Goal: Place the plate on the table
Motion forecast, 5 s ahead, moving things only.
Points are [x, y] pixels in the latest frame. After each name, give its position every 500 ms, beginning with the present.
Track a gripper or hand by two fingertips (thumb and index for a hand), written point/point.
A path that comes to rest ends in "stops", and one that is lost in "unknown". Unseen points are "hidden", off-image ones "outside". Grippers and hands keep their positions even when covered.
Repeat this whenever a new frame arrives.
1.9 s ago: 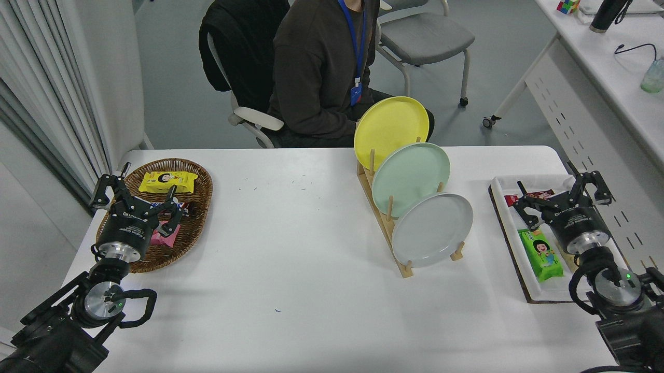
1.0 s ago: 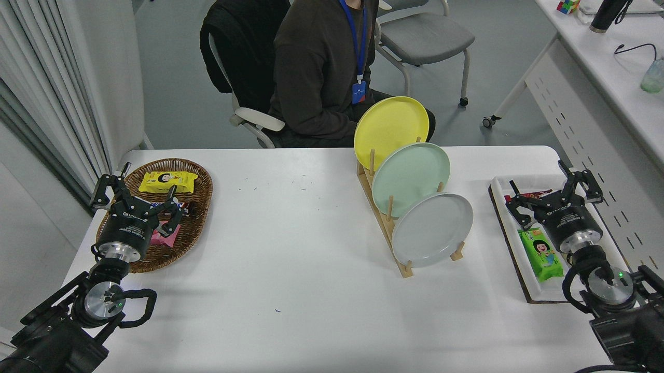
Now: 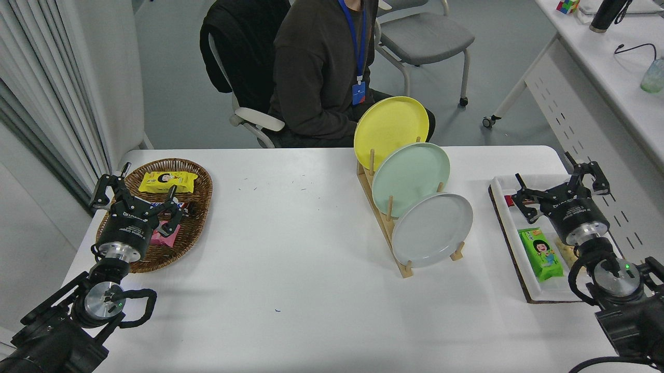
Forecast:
right hand: outside [386, 44]/[392, 42] [378, 11]/[384, 8] [371, 7]/[377, 9] outside [430, 132]/[440, 139] outside [430, 132]/[434, 139] [434, 127]/[447, 138] [438, 134]/[446, 142] [438, 133]/[444, 142]
robot's right gripper: [569, 157]/[523, 175] [583, 155]/[536, 174] [590, 145]/[545, 168] [587, 131]/[548, 163] [585, 124]/[553, 162] [588, 126]/[566, 167] [567, 130]/[558, 174] [567, 126]/[564, 172] [558, 128]/[560, 173] [545, 126]/[543, 171] [532, 165]/[533, 211]

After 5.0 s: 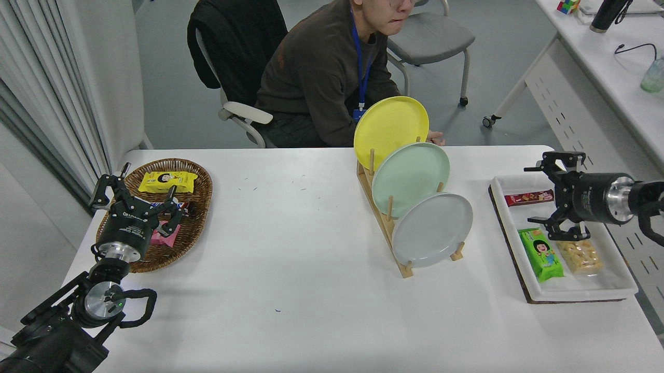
robot's right gripper: [532, 166]/[533, 211] [514, 178]/[517, 224] [495, 167]/[497, 213] [466, 167]/[472, 211] [442, 169]/[448, 213] [432, 172]/[435, 216] [439, 166]/[438, 209] [449, 166]/[445, 205] [451, 169]/[447, 203] [446, 170]/[443, 196] [447, 178]/[444, 202]

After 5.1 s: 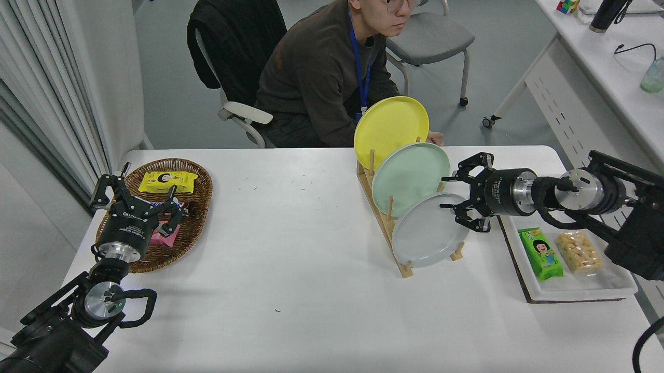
right hand: [438, 134]/[443, 142] [438, 134]/[443, 142] [438, 134]/[443, 142] [438, 133]/[444, 142] [439, 132]/[446, 142] [439, 131]/[448, 142] [438, 129]/[451, 144] [439, 127]/[453, 140] [439, 126]/[453, 139] [441, 123]/[457, 139] [396, 58]/[420, 54]
robot's right gripper: [447, 179]/[445, 201] [449, 182]/[447, 198] [449, 182]/[447, 198] [450, 185]/[449, 198] [450, 186]/[449, 197] [452, 184]/[451, 194] stops

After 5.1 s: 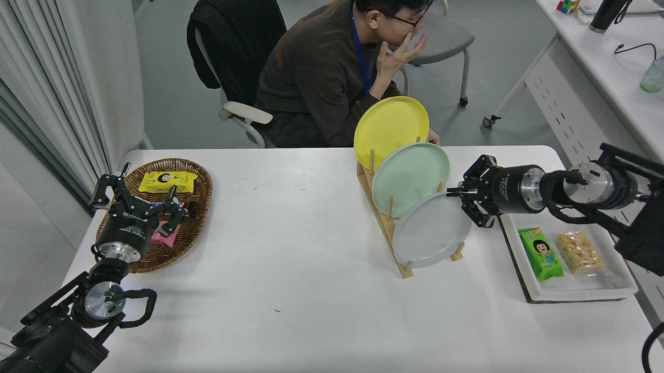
grey plate: [433, 230] [432, 230] [434, 223] [436, 207] [437, 183] [431, 163] [415, 167] [393, 196] [361, 212] [327, 228] [310, 262]
right hand: [385, 42]/[411, 33] [388, 51]/[408, 44] [386, 51]/[407, 45] [384, 51]/[408, 46] [383, 51]/[408, 46] [384, 52]/[413, 45] [384, 53]/[419, 45] [383, 52]/[417, 50] [385, 54]/[418, 52] [432, 88]/[445, 97] outside
robot's right gripper: [452, 191]/[452, 191] [451, 191]/[451, 191] [449, 181]/[449, 181] [449, 162]/[449, 162] [454, 135]/[454, 135] [455, 104]/[455, 104] [440, 110]/[440, 110] [419, 143]/[419, 143] [390, 168]/[390, 168] [363, 185]/[363, 185] [346, 225]/[346, 225]

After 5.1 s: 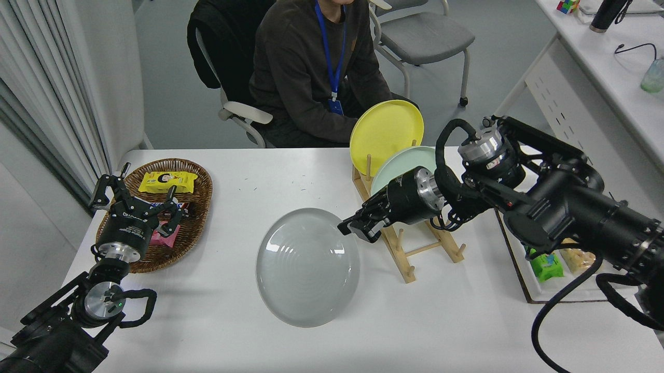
grey plate: [308, 267] [318, 282] [327, 290] [326, 296] [321, 300] [325, 301] [328, 299] stops
robot's right gripper: [345, 230]/[345, 230] [355, 252]/[355, 252] [366, 260]/[366, 260] [365, 268]/[365, 268] [358, 273]/[358, 273] [362, 274]/[362, 274] [366, 275]/[366, 275] [366, 273]/[366, 273] [368, 269]/[360, 275] [368, 269]/[358, 277] [359, 266]/[346, 277]

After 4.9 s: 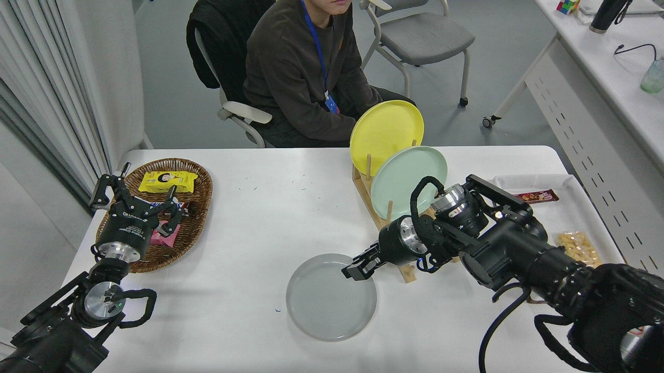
robot's right gripper: [361, 266]/[349, 277] [352, 260]/[340, 275] [337, 225]/[326, 242] [350, 169]/[339, 191] [386, 109]/[375, 138] [449, 45]/[430, 93] outside/[480, 39] [543, 33]/[507, 77] [549, 104]/[513, 140] [568, 155]/[524, 178] [557, 183]/[513, 200]

